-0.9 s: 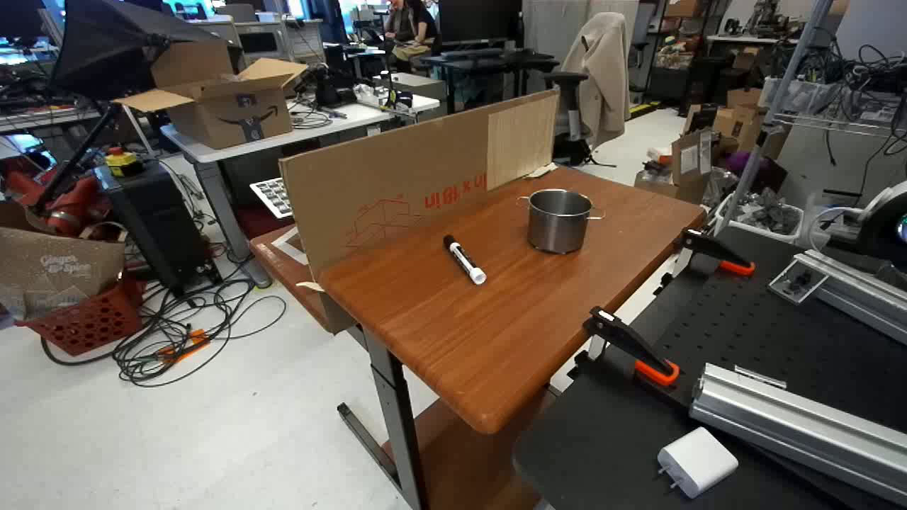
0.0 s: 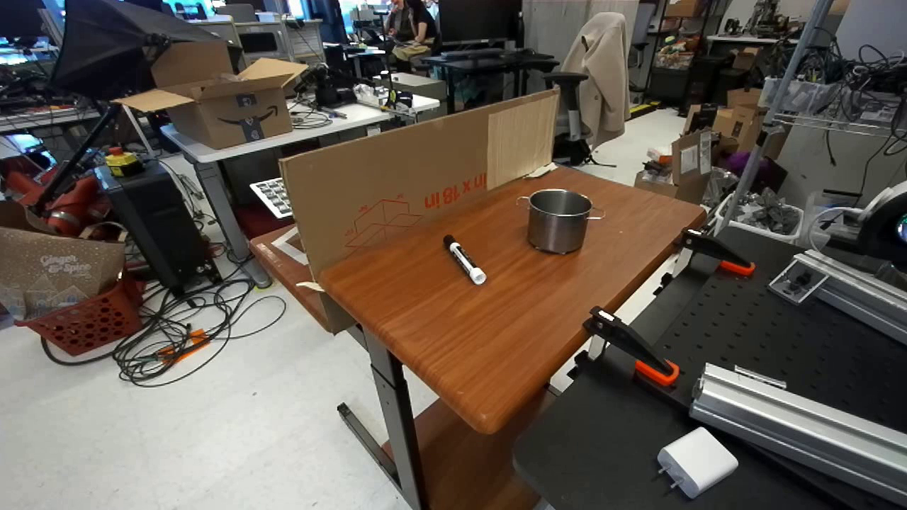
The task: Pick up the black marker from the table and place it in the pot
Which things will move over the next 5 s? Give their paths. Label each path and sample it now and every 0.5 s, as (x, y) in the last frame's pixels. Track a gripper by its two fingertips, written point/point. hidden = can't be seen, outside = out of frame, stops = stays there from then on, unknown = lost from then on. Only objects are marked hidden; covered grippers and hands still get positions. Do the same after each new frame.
gripper: outside outside (670, 17)/(613, 16) (611, 90)/(542, 87) (559, 138)/(490, 136) (526, 181)/(461, 188) (499, 211)/(441, 224) (484, 228)/(430, 243) (478, 236)/(430, 251) (459, 243)/(439, 249) (452, 239)/(439, 242)

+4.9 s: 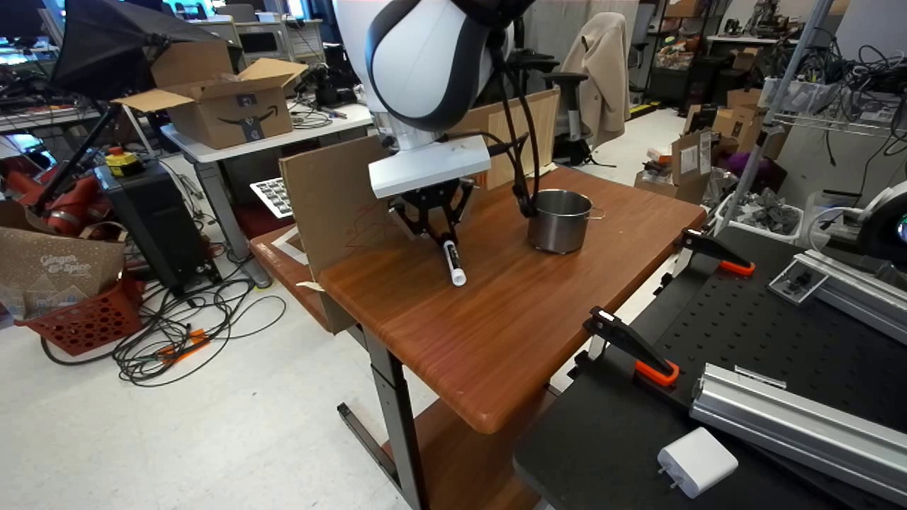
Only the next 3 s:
black and white marker: (452, 259) (451, 199) (499, 172) (540, 159) (553, 174) (560, 193) (559, 204)
gripper: (454, 242)/(441, 245) (451, 184)/(437, 188) (505, 137)/(492, 140) (546, 133)/(532, 136) (562, 144)/(548, 146) (564, 167)/(550, 169) (567, 169)/(546, 172)

